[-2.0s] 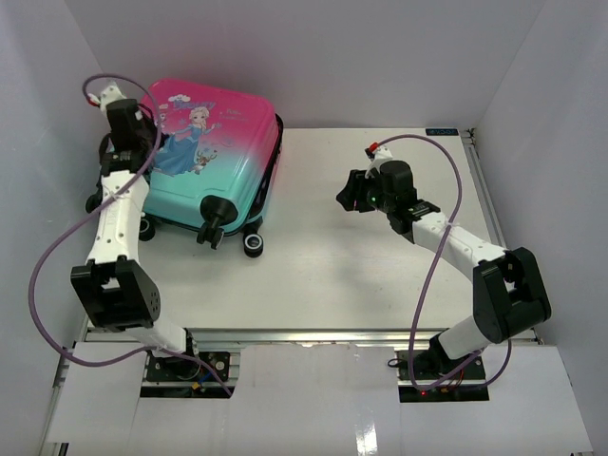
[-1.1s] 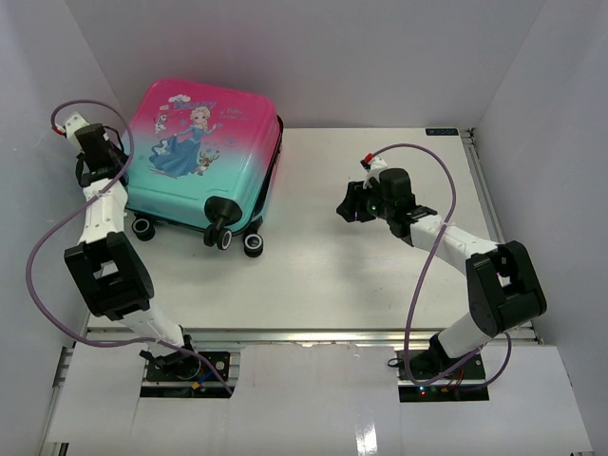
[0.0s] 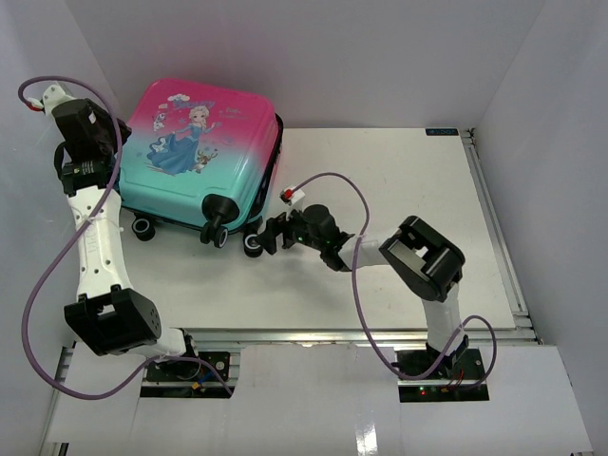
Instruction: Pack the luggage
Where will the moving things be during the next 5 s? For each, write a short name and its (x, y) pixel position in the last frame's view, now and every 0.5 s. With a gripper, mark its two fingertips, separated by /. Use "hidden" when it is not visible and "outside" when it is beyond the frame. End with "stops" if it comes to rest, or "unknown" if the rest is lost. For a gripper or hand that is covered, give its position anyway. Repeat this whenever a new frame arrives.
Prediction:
pink and teal suitcase: (199, 160) (199, 160) (208, 161) (231, 165) (277, 163) (293, 164) (302, 161) (318, 158) (335, 158) (338, 159) (342, 160)
robot's left gripper: (114, 130)/(122, 121) (118, 129)/(127, 119) (126, 135)/(134, 125) (147, 136)/(155, 130) (168, 154)/(169, 153) (213, 214)/(213, 214) (233, 205)/(233, 205) (263, 206)/(263, 206) (282, 201)/(282, 201) (219, 174)/(222, 173) (223, 171)/(227, 168)
robot's right gripper: (255, 238)/(273, 225) (235, 244)/(256, 230) (250, 234)/(265, 229) (303, 225)/(317, 224) (359, 211)/(375, 215) (384, 190)/(409, 201) (400, 190)/(427, 199) (397, 197)/(427, 203) (332, 214)/(359, 202) (301, 246)/(325, 227) (320, 232)/(335, 221)

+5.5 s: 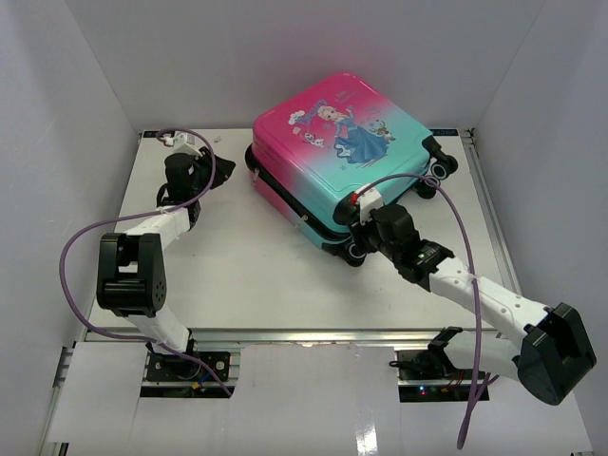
pink and teal suitcase: (345, 162) (349, 162) (353, 162) (353, 162) (353, 162) (353, 162) (337, 165) (322, 169) stops
robot's left gripper: (229, 166)/(234, 163) (239, 160)/(245, 157) (246, 162)/(252, 159) (247, 162)/(254, 159) (254, 162)/(262, 159) (257, 161)/(257, 161) (244, 182)/(244, 182) (234, 206)/(234, 206) stops
robot's right gripper: (354, 232)/(369, 223) (361, 231)/(377, 222) (361, 231)/(378, 223) (361, 231)/(378, 223) (361, 231)/(378, 223) (362, 223)/(391, 214) (340, 210)/(367, 203) (316, 263)/(331, 255) (314, 254)/(327, 251) (318, 247)/(330, 246) (318, 247)/(326, 246)

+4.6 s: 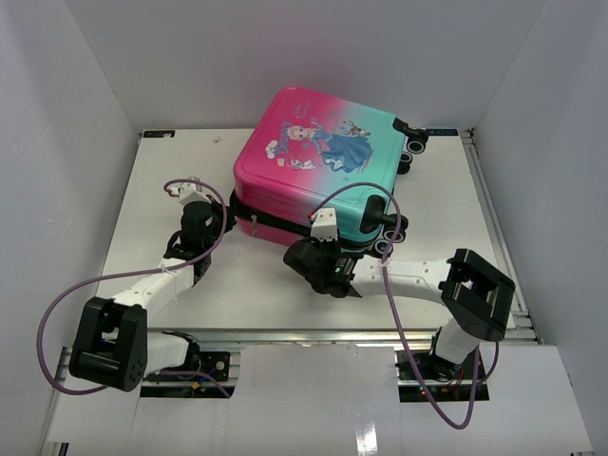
pink and teal suitcase: (318, 171) (318, 171) (318, 171) (318, 171) (319, 171) (321, 171) (320, 171) (316, 168) (313, 166) (291, 170) (288, 171)
robot's left gripper: (234, 209)/(234, 209) (234, 209)/(234, 209) (233, 210)/(233, 210) (231, 208)/(231, 208) (232, 205)/(232, 205) (234, 205)/(234, 205) (233, 205)/(233, 205) (231, 205)/(231, 205) (228, 205)/(228, 205) (198, 201)/(198, 201) (198, 201)/(198, 201)
robot's right gripper: (317, 247)/(329, 246) (318, 246)/(326, 246) (326, 247)/(328, 247) (351, 253)/(352, 253) (363, 253)/(364, 253) (365, 253)/(366, 253) (370, 253)/(371, 253) (382, 247)/(383, 247) (390, 229)/(392, 230) (411, 211)/(411, 211) (367, 233)/(381, 227)

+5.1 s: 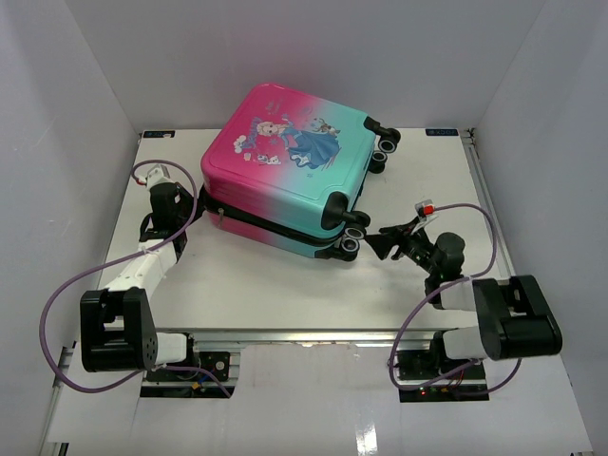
pink and teal suitcase: (288, 171) (288, 171) (287, 171) (284, 171) (275, 172) (274, 172) (272, 172) (272, 172) (273, 172) (276, 171) (278, 170)
robot's left gripper: (198, 201)/(198, 201) (198, 200)/(198, 200) (198, 200)/(198, 200) (196, 200)/(196, 200) (188, 201)/(188, 201) (187, 202)/(187, 202) (186, 202)/(186, 202) (185, 202)/(185, 202) (185, 202)/(185, 202) (191, 205)/(191, 205) (193, 207)/(193, 207)
robot's right gripper: (366, 235)/(379, 229) (352, 253)/(362, 245) (343, 242)/(352, 229) (332, 247)/(340, 233) (325, 244)/(334, 232) (322, 240)/(331, 233) (318, 240)/(324, 233) (317, 241)/(318, 241) (320, 240)/(320, 240) (340, 226)/(340, 226) (345, 219)/(345, 219)

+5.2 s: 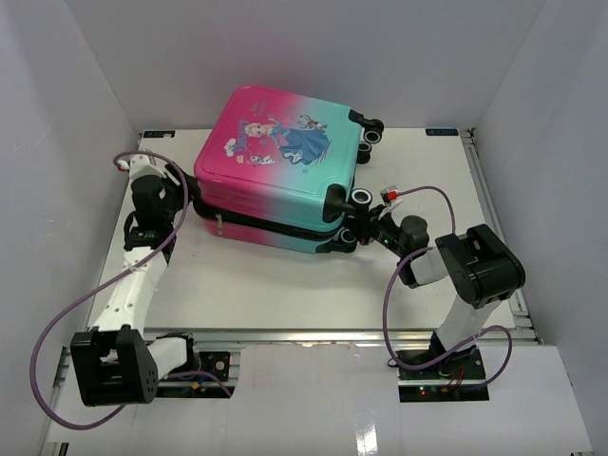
robot's left gripper: (175, 189)/(196, 178) (274, 113)/(301, 119) (353, 143)/(355, 144) (361, 177)/(363, 178) (349, 193)/(355, 197) (351, 185)/(361, 204) (326, 177)/(342, 188) (327, 181)/(346, 190) (348, 194)/(377, 187) (332, 215)/(356, 198) (338, 224)/(358, 204)

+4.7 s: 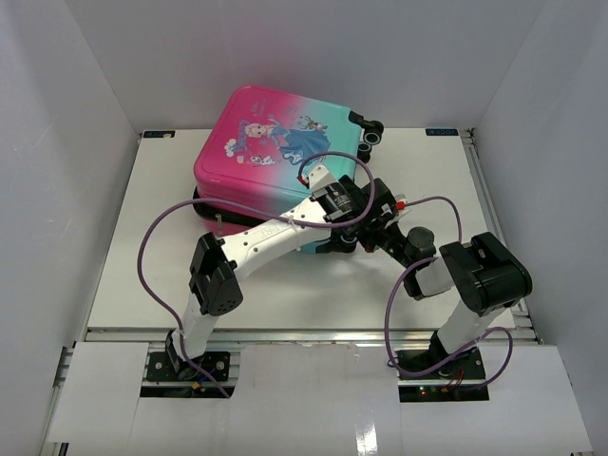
pink and teal suitcase: (279, 170) (280, 170) (274, 174) (267, 180) (261, 181) (253, 180) (258, 178) stops
robot's left gripper: (335, 225)/(357, 207) (343, 219)/(356, 205) (327, 233)/(340, 215) (278, 260)/(291, 240) (256, 258)/(269, 239) (231, 255)/(238, 240) (212, 231)/(212, 231) (336, 144)/(351, 143) (354, 142)/(375, 137) (353, 154)/(374, 145) (357, 164)/(377, 152)
robot's right gripper: (350, 225)/(350, 225) (351, 226)/(351, 226) (345, 232)/(345, 232) (316, 250)/(316, 250) (327, 221)/(327, 221) (354, 188)/(354, 188) (355, 176)/(355, 176) (353, 178)/(353, 178) stops

